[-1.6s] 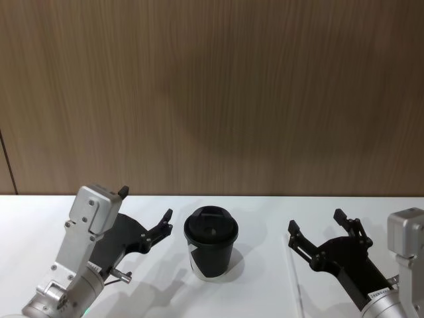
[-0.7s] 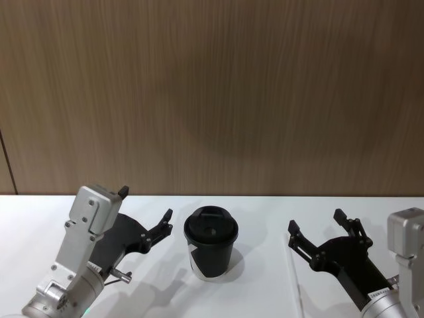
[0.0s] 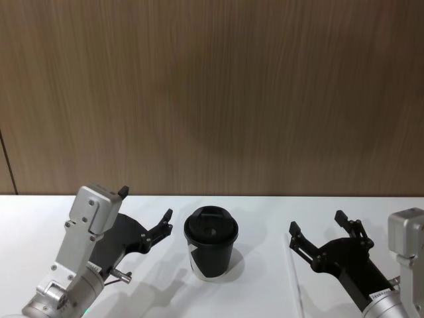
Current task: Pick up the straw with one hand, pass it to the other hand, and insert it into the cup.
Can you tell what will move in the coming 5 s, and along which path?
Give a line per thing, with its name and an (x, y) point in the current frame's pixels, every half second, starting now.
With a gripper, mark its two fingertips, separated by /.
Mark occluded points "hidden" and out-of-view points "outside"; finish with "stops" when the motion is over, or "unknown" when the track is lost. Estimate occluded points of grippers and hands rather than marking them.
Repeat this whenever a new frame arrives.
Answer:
white straw: (293, 277) (293, 277) (293, 277) (293, 277) (293, 277) (293, 277) (293, 277) (293, 277) (293, 277) (283, 281) (275, 280)
robot's right gripper: (295, 224)/(339, 213) (297, 243)/(340, 230) (291, 264)/(334, 249) (286, 284)/(328, 266) (281, 300)/(322, 281) (279, 306)/(320, 290) (278, 309)/(320, 295) (276, 313)/(317, 299) (277, 314)/(312, 302) (286, 311)/(302, 306) (295, 310)/(297, 310)

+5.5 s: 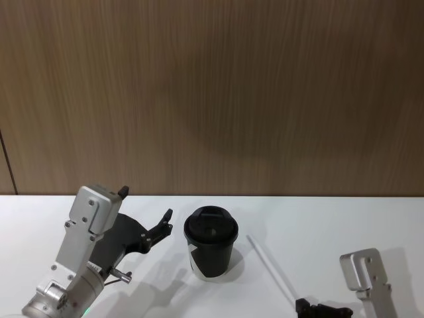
white straw: (274, 273) (295, 239) (307, 217) (305, 205) (279, 218) (269, 221) stops
robot's left gripper: (127, 188)/(169, 211) (127, 188)/(169, 211) (127, 188)/(169, 211) (127, 188)/(169, 211) (127, 188)/(169, 211) (127, 188)/(169, 211) (132, 187)/(174, 210) (151, 190)/(190, 212) (178, 200)/(212, 218) (204, 205)/(234, 221) (212, 200)/(242, 212)
robot's right gripper: (299, 303)/(301, 302) (319, 278)/(321, 277) (341, 255)/(343, 254) (341, 251)/(343, 250) (322, 265)/(323, 264) (315, 267)/(317, 266) stops

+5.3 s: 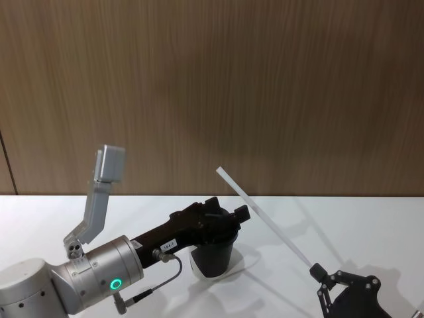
white straw: (268, 220) (268, 220) (268, 220) (268, 220) (268, 220) (267, 220) (265, 218) (262, 217) (253, 194) (239, 170) (229, 159)
robot's left gripper: (217, 200)/(247, 209) (225, 202)/(254, 210) (235, 199)/(264, 205) (239, 197)/(268, 202) (246, 197)/(263, 199) (251, 199)/(255, 199) (251, 199)/(253, 200) (250, 195)/(252, 195) (245, 174)/(247, 174) (236, 149)/(237, 150) (231, 142)/(232, 143)
robot's right gripper: (314, 267)/(315, 266) (314, 267)/(315, 266) (314, 267)/(315, 265) (314, 267)/(315, 266) (314, 267)/(315, 266) (314, 267)/(315, 266) (308, 269)/(317, 260) (298, 276)/(325, 250) (292, 284)/(332, 244) stops

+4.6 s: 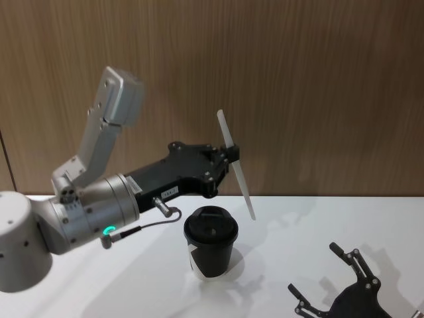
white straw: (237, 165) (226, 159) (212, 162) (205, 165) (205, 168) (206, 171) (207, 172) (210, 173) (212, 176) (213, 179) (213, 183)
robot's left gripper: (235, 147)/(237, 148) (229, 141)/(230, 143) (214, 144)/(216, 145) (207, 147)/(208, 149) (207, 149)/(208, 150) (208, 152)/(209, 153) (210, 154)/(212, 156) (212, 155)/(214, 156) (213, 156)/(215, 158) (217, 159)/(218, 160) (217, 161)/(218, 163)

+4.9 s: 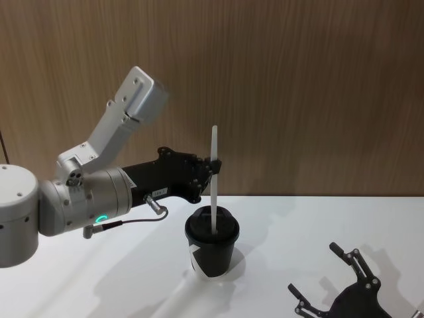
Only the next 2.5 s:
white straw: (214, 182) (211, 189) (207, 218) (206, 229) stops
robot's left gripper: (217, 161)/(218, 162) (214, 169)/(215, 170) (209, 169)/(220, 179) (200, 162)/(227, 187) (189, 149)/(225, 179) (182, 157)/(218, 188)
robot's right gripper: (292, 284)/(332, 244) (292, 284)/(332, 244) (292, 284)/(332, 244) (292, 284)/(332, 244) (293, 260)/(337, 225) (293, 207)/(343, 181)

